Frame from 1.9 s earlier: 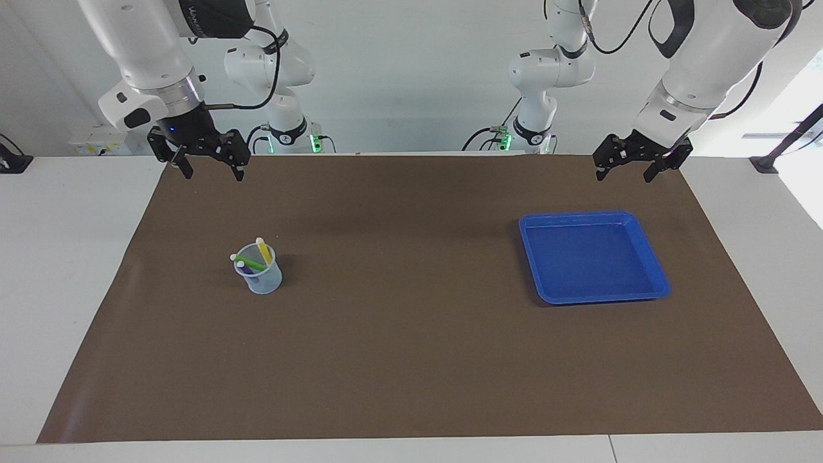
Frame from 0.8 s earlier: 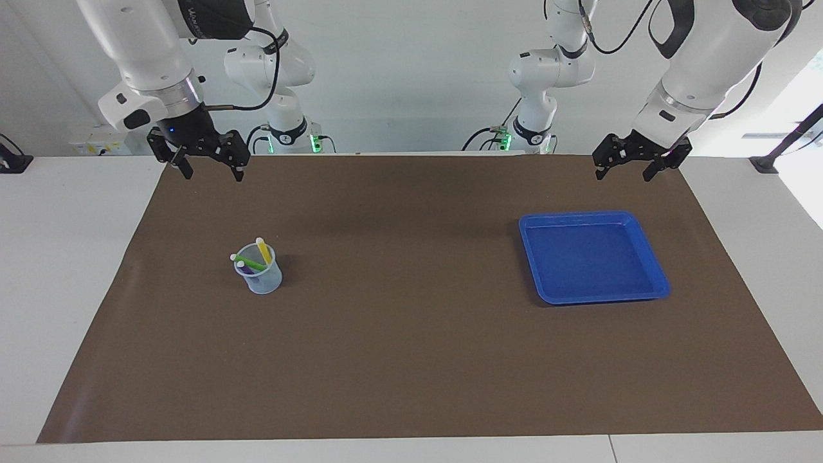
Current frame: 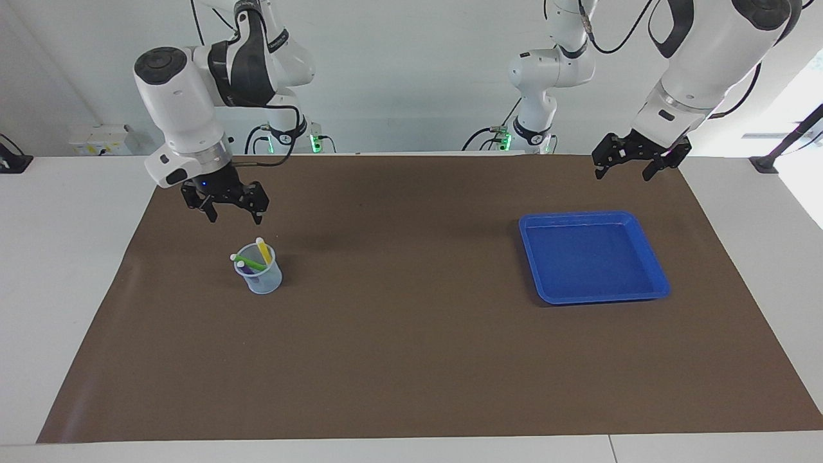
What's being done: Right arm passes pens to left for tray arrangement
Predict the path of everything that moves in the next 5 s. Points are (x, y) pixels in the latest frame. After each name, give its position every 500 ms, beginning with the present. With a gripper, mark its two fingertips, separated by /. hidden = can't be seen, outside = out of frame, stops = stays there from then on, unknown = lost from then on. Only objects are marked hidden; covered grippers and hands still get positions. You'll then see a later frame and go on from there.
yellow pen: (267, 258) (267, 258) (267, 259) (267, 261) (251, 237) (291, 204) (376, 177) (439, 161) (474, 157) (485, 157) (486, 157)
robot's left gripper: (601, 175)/(645, 176) (598, 175)/(642, 176) (599, 175)/(643, 176) (597, 175)/(641, 177) (585, 177)/(625, 175) (573, 193)/(594, 179) (569, 200)/(564, 173) (547, 195)/(539, 165) (524, 182)/(517, 149) (493, 165)/(490, 133) (483, 164)/(480, 135)
robot's right gripper: (216, 220)/(258, 222) (234, 244)/(271, 245) (253, 249)/(270, 250) (257, 250)/(264, 250) (237, 223)/(245, 223) (260, 191)/(267, 190) (347, 169)/(353, 168) (427, 146)/(433, 145) (448, 146)/(454, 145) (463, 144)/(468, 143) (463, 145)/(468, 144)

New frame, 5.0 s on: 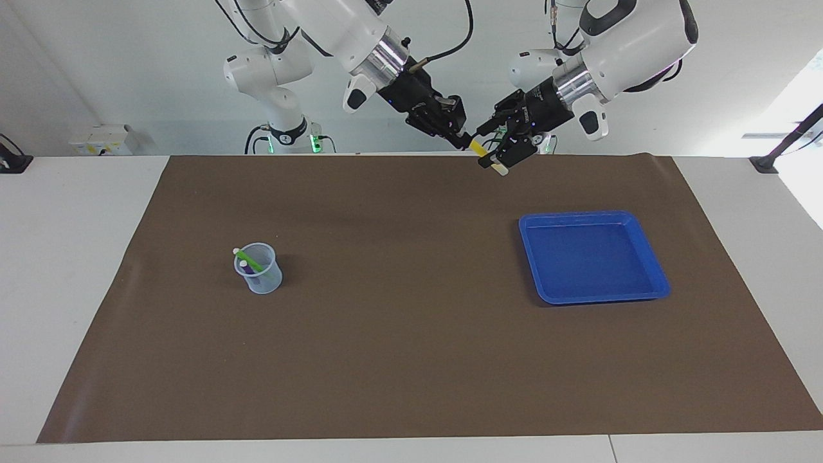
yellow pen: (486, 157) (486, 157) (486, 157) (487, 157) (489, 159) (500, 174) (535, 193) (568, 223) (576, 258) (570, 264) (567, 263)
robot's left gripper: (483, 164)/(480, 135) (483, 166)/(480, 142) (482, 165)/(480, 147) (481, 160)/(480, 154) (483, 161)/(481, 156) (497, 179)/(496, 174) (530, 198)/(532, 195) (565, 227)/(570, 226) (573, 261)/(578, 260) (563, 271)/(569, 270) (563, 267)/(568, 266)
robot's right gripper: (463, 145)/(468, 144) (463, 145)/(468, 144) (463, 145)/(468, 144) (462, 146)/(468, 146) (446, 153)/(465, 151) (361, 184)/(399, 184) (267, 217)/(310, 214) (229, 246)/(271, 242) (220, 263)/(261, 260) (228, 268)/(260, 265) (241, 271)/(249, 270)

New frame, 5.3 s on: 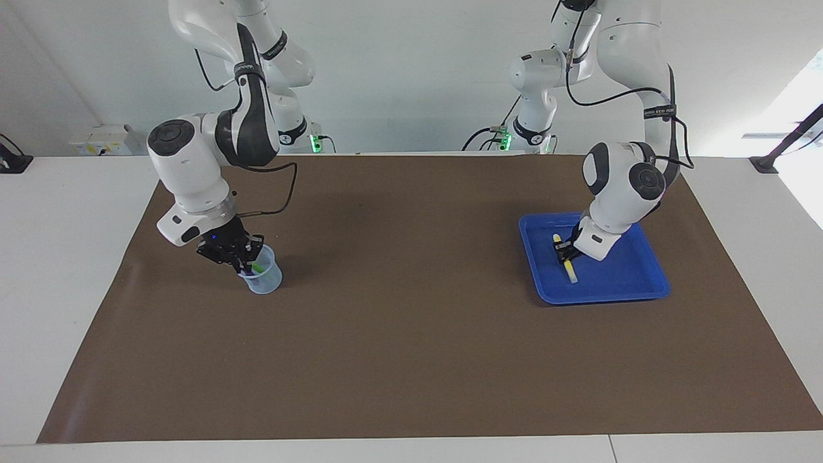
purple pen: (253, 274) (247, 252) (297, 225) (373, 213) (439, 207) (480, 209) (494, 203) stops
robot's left gripper: (562, 262)/(568, 261) (557, 260)/(571, 258) (552, 260)/(583, 256) (563, 253)/(595, 248) (568, 233)/(584, 213) (544, 197)/(537, 167) (514, 201)/(496, 167) (513, 211)/(495, 179) (504, 213)/(489, 182) (503, 217)/(488, 190) (493, 213)/(486, 200)
robot's right gripper: (241, 271)/(248, 271) (233, 244)/(241, 243) (279, 211)/(286, 211) (356, 199)/(362, 200) (418, 197)/(423, 198) (462, 199)/(467, 201) (471, 193)/(477, 194) stops

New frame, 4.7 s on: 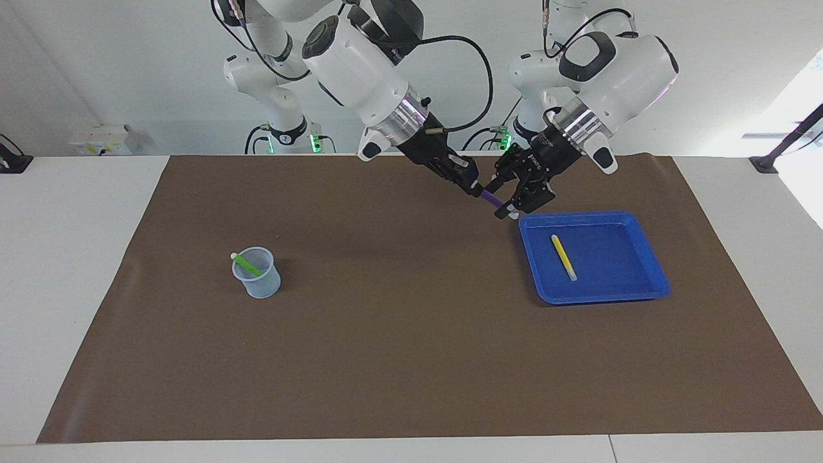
purple pen: (495, 202) (495, 202) (495, 202) (499, 204) (523, 217) (573, 236) (596, 246) (597, 252) stops
robot's left gripper: (500, 217)/(487, 194) (490, 210)/(487, 204) (490, 210)/(487, 205) (498, 214)/(494, 209) (518, 226)/(517, 222) (573, 243)/(575, 240) (593, 250)/(598, 249) (593, 256)/(598, 255) (592, 258)/(598, 257) (583, 258)/(611, 253) (587, 257)/(617, 251)
robot's right gripper: (474, 192)/(480, 193) (474, 192)/(479, 194) (473, 193)/(479, 194) (432, 204)/(462, 212) (333, 235)/(370, 241) (248, 248)/(287, 249) (221, 257)/(259, 254) (220, 255)/(256, 251) (221, 258)/(254, 254) (233, 261)/(249, 259) (245, 260)/(245, 260)

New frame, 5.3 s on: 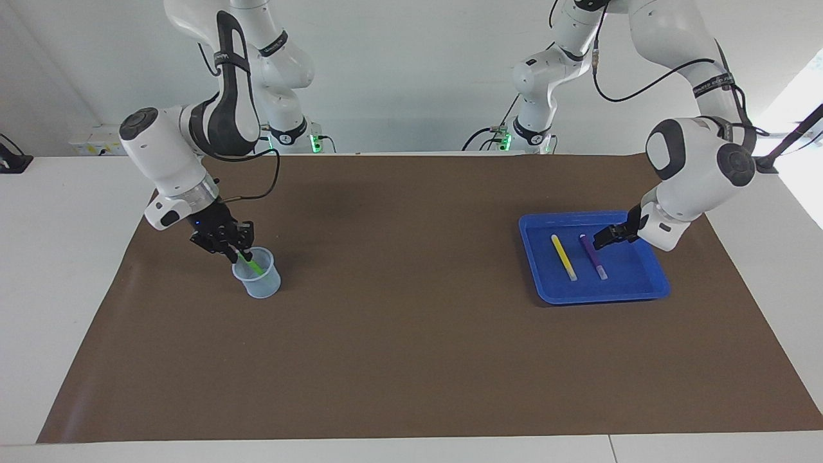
green pen: (255, 268) (255, 266) (255, 266) (255, 266) (253, 268) (250, 256) (270, 224) (329, 194) (407, 179) (453, 177) (475, 175)
robot's left gripper: (599, 247)/(630, 239) (582, 223)/(605, 209) (574, 219)/(577, 200) (578, 251)/(559, 226) (577, 250)/(557, 225) (572, 247)/(556, 223) (542, 221)/(537, 197) (523, 212)/(519, 187) (521, 206)/(517, 180) (508, 197)/(503, 170) (499, 195)/(494, 166)
robot's right gripper: (237, 261)/(250, 260) (232, 259)/(254, 253) (229, 258)/(251, 252) (233, 257)/(255, 251) (242, 255)/(248, 253) (240, 247)/(247, 245) (242, 192)/(250, 189) (322, 173)/(329, 171) (398, 151)/(405, 149) (441, 155)/(448, 153) (459, 150)/(466, 147)

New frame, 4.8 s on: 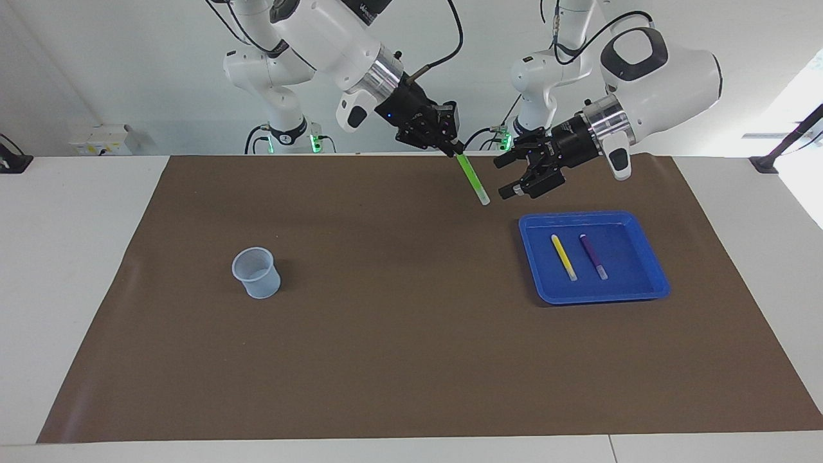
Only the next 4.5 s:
robot's left gripper: (503, 194)/(497, 166) (500, 196)/(494, 166) (496, 193)/(492, 165) (490, 188)/(488, 171) (487, 181)/(486, 173) stops

